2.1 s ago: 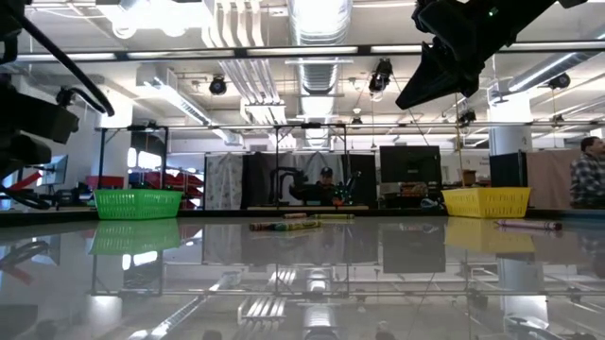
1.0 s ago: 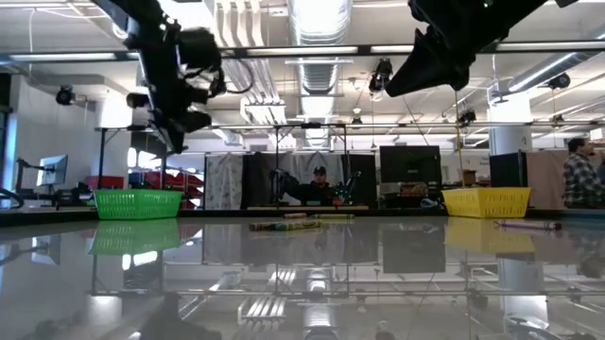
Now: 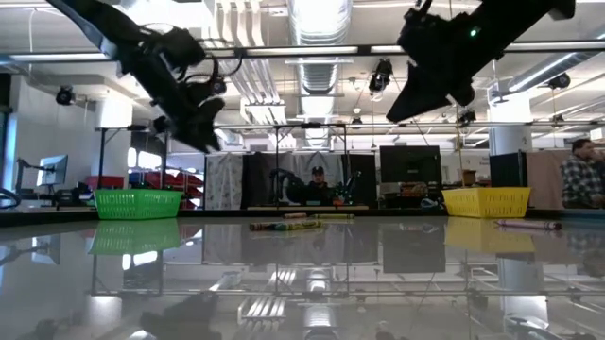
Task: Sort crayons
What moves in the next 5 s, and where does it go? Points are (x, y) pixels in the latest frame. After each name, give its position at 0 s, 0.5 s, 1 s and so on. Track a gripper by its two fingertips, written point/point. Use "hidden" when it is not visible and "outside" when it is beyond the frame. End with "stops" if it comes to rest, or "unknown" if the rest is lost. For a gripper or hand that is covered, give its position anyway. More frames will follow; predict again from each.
yellow crayon: (332, 216) (332, 216) (332, 216) (333, 216) (337, 216) (362, 188) (387, 159) (418, 143) (460, 169) hidden hidden
robot's left gripper: (209, 153)/(219, 151) (254, 137)/(260, 130) (250, 175)/(256, 171) (247, 172)/(252, 170) (247, 171)/(252, 170) (247, 172)/(251, 171) (241, 188)/(247, 190) (249, 222)/(255, 226) (250, 221)/(256, 225) (261, 204)/(267, 207) (288, 183)/(293, 182)
robot's right gripper: (389, 121)/(391, 122) (330, 159)/(334, 159) (294, 152)/(299, 149) (338, 183)/(343, 181) (343, 222)/(348, 220) (347, 216)/(348, 216) (370, 147)/(370, 147) (420, 141)/(420, 141) (470, 168)/(471, 168) (485, 177)/(491, 172) (494, 159)/(501, 157)

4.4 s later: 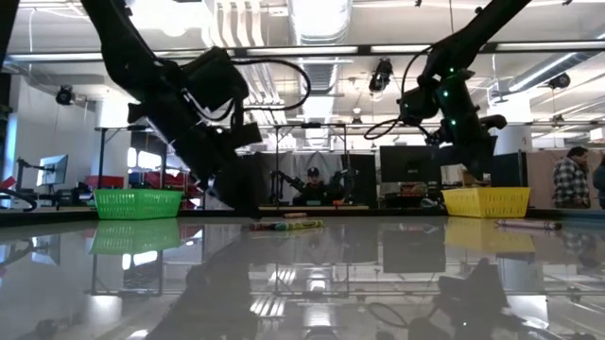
dark crayon: hidden hidden hidden hidden hidden hidden hidden hidden (499, 113) (484, 139) (475, 155)
robot's left gripper: (253, 214)/(259, 217) (283, 188)/(289, 187) (306, 161)/(311, 159) (305, 162)/(309, 161) (305, 162)/(309, 162) (304, 162)/(308, 162) (304, 163)/(308, 163) (305, 162)/(309, 162) (305, 162)/(309, 162) (300, 167)/(304, 167) (288, 175)/(292, 177)
robot's right gripper: (482, 177)/(488, 172) (490, 162)/(496, 158) (574, 166)/(578, 167) outside outside outside outside outside (469, 99)/(470, 99) (469, 135)/(469, 135) (467, 161)/(468, 161)

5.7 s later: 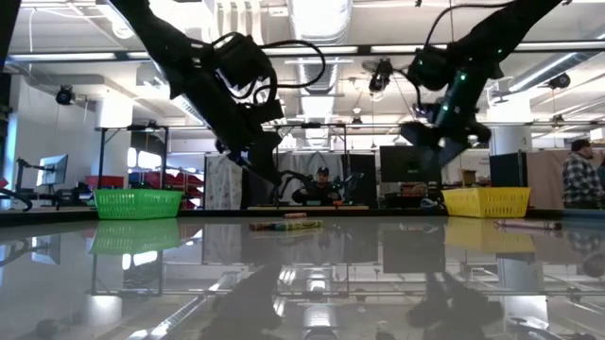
peach crayon: (295, 215) (296, 215) (296, 215) (308, 216) (326, 216) (342, 216) stops
robot's left gripper: (274, 181)/(279, 183) (277, 166)/(283, 166) (286, 209)/(293, 210) (292, 219)/(298, 218) (286, 218)/(286, 217) (245, 193)/(245, 193) (191, 168)/(191, 168) (150, 179)/(151, 179) (151, 178)/(163, 178) (262, 143)/(269, 135) (276, 165)/(282, 160)
robot's right gripper: (422, 168)/(435, 167) (376, 139)/(387, 143) (376, 114)/(383, 119) (392, 126)/(398, 128) (392, 123)/(398, 126) (392, 123)/(397, 125) (390, 120)/(396, 123) (389, 120)/(393, 124) (389, 121)/(394, 125) (389, 129)/(396, 134) (456, 169)/(465, 171)

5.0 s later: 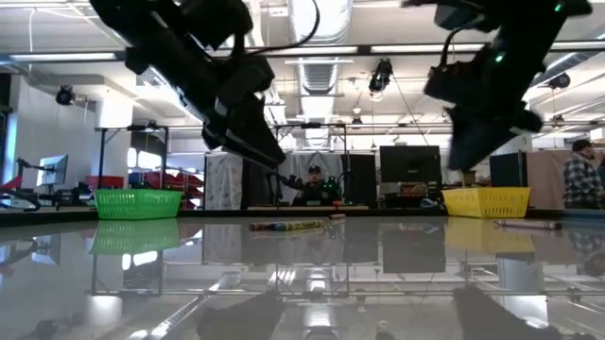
robot's left gripper: (276, 165)/(282, 160) (262, 170)/(266, 165) (258, 173)/(261, 167) (251, 192)/(255, 188) (260, 195)/(263, 191) (271, 204)/(275, 201) (265, 208)/(269, 206) stops
robot's right gripper: (456, 169)/(465, 171) (513, 200)/(522, 195) (522, 216)/(530, 211) outside outside outside outside outside outside (488, 151)/(488, 151) (467, 159)/(467, 159)

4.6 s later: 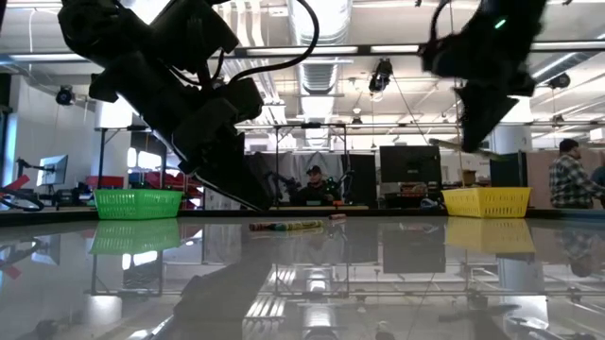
red crayon: (279, 226) (279, 226) (279, 226) (279, 226) (278, 226) (263, 223) (210, 211) (93, 186) hidden hidden hidden
green crayon with yellow wrapper: (297, 226) (297, 226) (297, 226) (297, 226) (297, 226) (299, 226) (310, 228) (321, 230) (328, 230) stops
robot's left gripper: (265, 208)/(268, 207) (266, 208)/(269, 207) (258, 215)/(261, 215) (254, 218)/(257, 219) (262, 212)/(266, 213) (264, 243)/(269, 245) (247, 227)/(248, 227) (39, 167)/(38, 166) outside outside outside
robot's right gripper: (468, 151)/(468, 151) (465, 160)/(465, 160) (466, 153)/(470, 151) (450, 176)/(463, 170) (456, 188)/(466, 185) (470, 156)/(478, 158) (469, 161)/(479, 161) (484, 204)/(492, 199) (478, 188)/(486, 185) (460, 184)/(470, 182) (421, 193)/(424, 190)

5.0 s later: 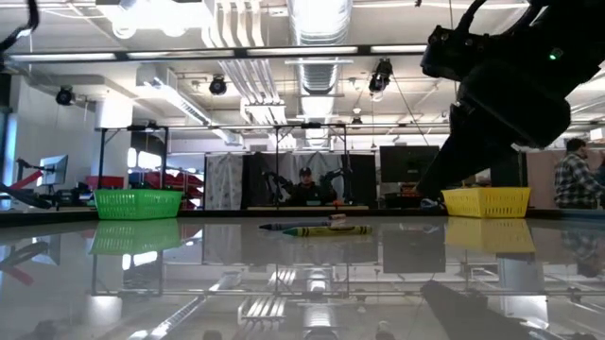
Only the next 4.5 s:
green crayon with yellow wrapper: (327, 230) (327, 230) (327, 230) (322, 230) (309, 226) (299, 217) (281, 198) (246, 183) (191, 185) (137, 187)
robot's left gripper: outside (115, 30)/(88, 1) (186, 113)/(178, 106) (194, 151)/(188, 144) (202, 162)/(198, 155) (211, 149)/(208, 142) (231, 125)/(225, 117) (271, 181)/(267, 188) (283, 192)/(282, 193) (241, 197)/(241, 197)
robot's right gripper: (421, 193)/(424, 190) (369, 213)/(371, 210) (354, 233)/(358, 228) (352, 245)/(355, 241) (351, 240)/(351, 240) (338, 204)/(338, 204) (319, 180)/(319, 181) (308, 161)/(308, 161) (312, 153)/(312, 153) (313, 137)/(313, 138)

